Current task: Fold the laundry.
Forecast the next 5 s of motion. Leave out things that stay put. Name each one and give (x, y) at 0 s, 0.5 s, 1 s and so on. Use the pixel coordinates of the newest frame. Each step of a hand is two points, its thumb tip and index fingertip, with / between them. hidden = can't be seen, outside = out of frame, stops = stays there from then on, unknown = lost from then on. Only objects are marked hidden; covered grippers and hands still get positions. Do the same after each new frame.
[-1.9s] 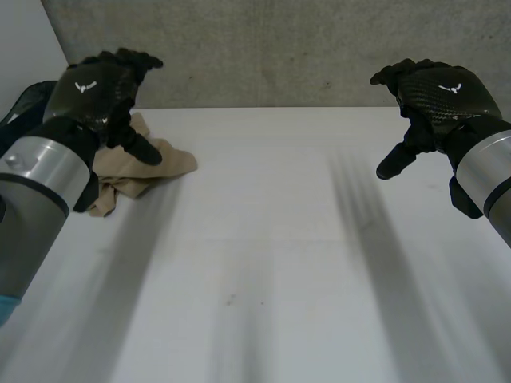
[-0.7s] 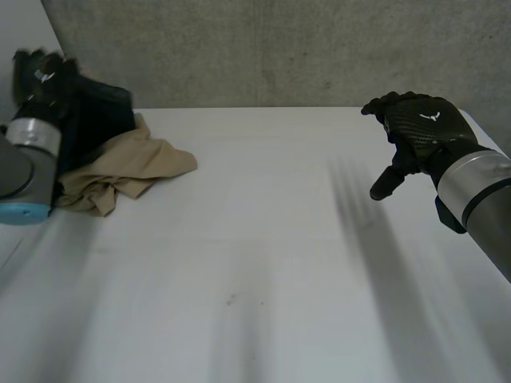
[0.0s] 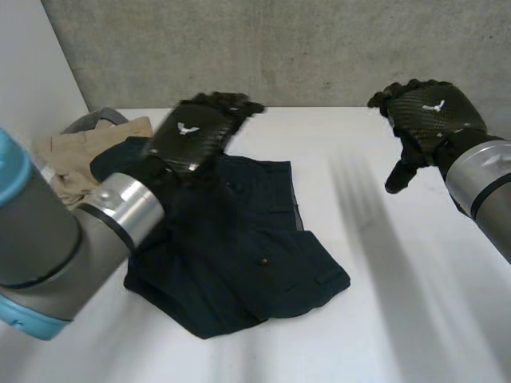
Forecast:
dark navy shorts: (217, 238) (217, 238) (216, 238) (177, 169) (173, 181) (179, 217) (196, 215) (220, 187) (244, 160) (257, 170) (254, 197)
left robot hand: (224, 185)/(262, 109) (156, 296)/(183, 213) (159, 292)/(182, 240) (100, 92)/(115, 61) (124, 58)/(140, 19) (175, 77)/(192, 22) (190, 72)/(206, 20) (181, 52)/(195, 14) (172, 32)/(184, 8) (158, 29)/(174, 8) (163, 89)/(175, 37)
right robot hand: (390, 189)/(370, 105) (339, 299)/(306, 219) (331, 292)/(307, 243) (359, 123)/(340, 88) (333, 157)/(319, 113) (292, 251)/(283, 192) (296, 247)/(285, 191) (330, 180)/(313, 137) (363, 112)/(342, 84) (383, 59)/(363, 27) (370, 101)/(350, 51)

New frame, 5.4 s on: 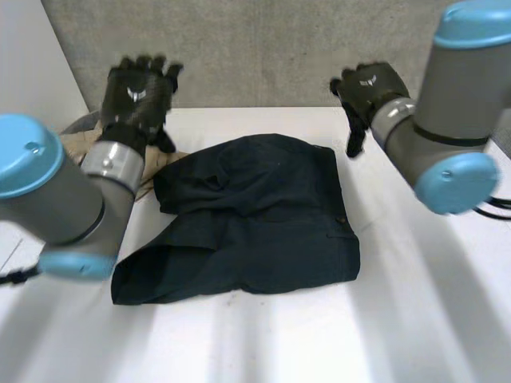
dark navy shorts: (249, 223) (249, 223) (248, 220) (248, 212) (247, 206) (245, 203) (248, 174) (268, 162) (265, 133) (242, 76) (268, 195)
left robot hand: (171, 150)/(179, 66) (154, 217)/(166, 144) (144, 258)/(159, 186) (153, 279)/(171, 206) (160, 296)/(183, 236) (153, 263)/(170, 218) (133, 189)/(147, 152) (131, 109)/(142, 69) (160, 112)/(170, 72) outside outside
right robot hand: (352, 154)/(333, 86) (342, 249)/(318, 193) (341, 299)/(316, 247) (344, 280)/(321, 227) (335, 262)/(315, 215) (327, 251)/(311, 205) (346, 188)/(330, 147) (380, 109)/(358, 75) (375, 118)/(353, 86) outside outside

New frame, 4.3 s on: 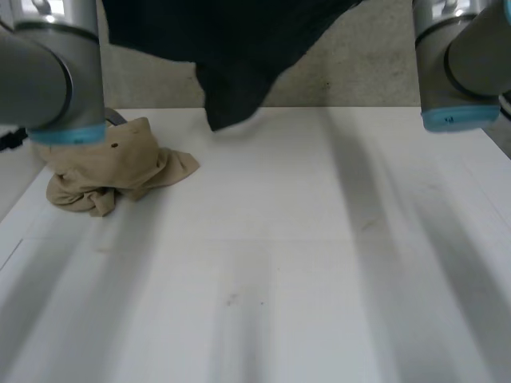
dark navy shorts: (232, 28) (257, 148) (283, 267) (289, 240) (295, 212) (314, 217) (332, 222) (324, 224) (311, 225) (297, 226) (318, 207)
left robot hand: outside outside (148, 363)/(185, 307) (179, 263)/(207, 194) (210, 164)/(228, 81) (212, 193)/(232, 111) (214, 223)/(236, 142) (225, 222)/(251, 142) (239, 214)/(270, 134) (252, 205)/(289, 125) (253, 218)/(292, 140)
right robot hand: outside outside (427, 329)/(383, 287) (408, 251)/(381, 196) (389, 174)/(378, 105) (401, 173)/(388, 124) (413, 172)/(397, 144) (402, 190)/(388, 154) (384, 214)/(373, 163) (367, 237)/(359, 172) (375, 207)/(367, 161)

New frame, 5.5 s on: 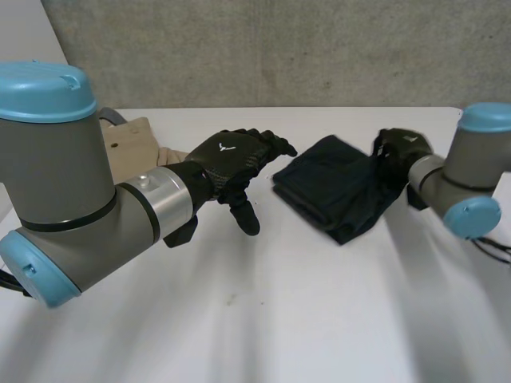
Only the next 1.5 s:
dark navy shorts: (339, 188) (453, 165) (475, 170) (475, 170)
left robot hand: (253, 231)/(295, 154) (252, 232)/(293, 154) (208, 199)/(238, 127) (142, 156)/(158, 92)
right robot hand: (383, 177)/(376, 150) (483, 168)/(481, 140) outside (509, 160)/(501, 105)

